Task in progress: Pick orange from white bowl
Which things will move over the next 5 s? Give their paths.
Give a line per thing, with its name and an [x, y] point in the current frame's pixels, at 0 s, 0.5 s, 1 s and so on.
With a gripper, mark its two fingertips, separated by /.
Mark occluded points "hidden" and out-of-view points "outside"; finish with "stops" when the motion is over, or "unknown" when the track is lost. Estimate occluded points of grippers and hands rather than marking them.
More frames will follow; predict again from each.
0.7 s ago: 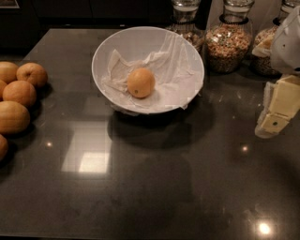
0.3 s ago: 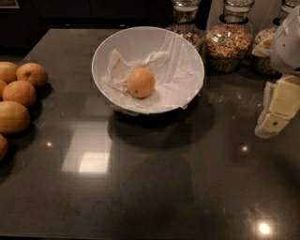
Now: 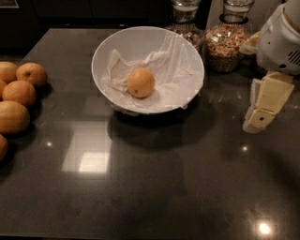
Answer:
robot gripper: [251, 129]/[241, 50] [221, 110]/[211, 36] [202, 99]/[192, 30] [192, 94]/[182, 28] [178, 93]/[173, 31] [160, 88]/[163, 32] [152, 88]/[159, 34] [149, 89]/[157, 38] [148, 89]/[154, 43] [147, 90]/[153, 46] [145, 91]/[151, 50]

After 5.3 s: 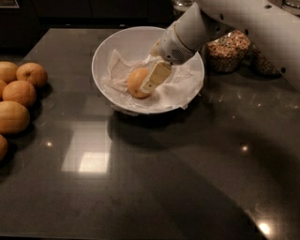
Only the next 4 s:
robot gripper: [144, 91]/[150, 53] [143, 93]/[147, 57] [141, 96]/[145, 62] [139, 99]/[143, 64] [137, 100]/[142, 66] [136, 99]/[141, 67] [136, 97]/[140, 70] [137, 95]/[140, 69] [138, 90]/[142, 65]

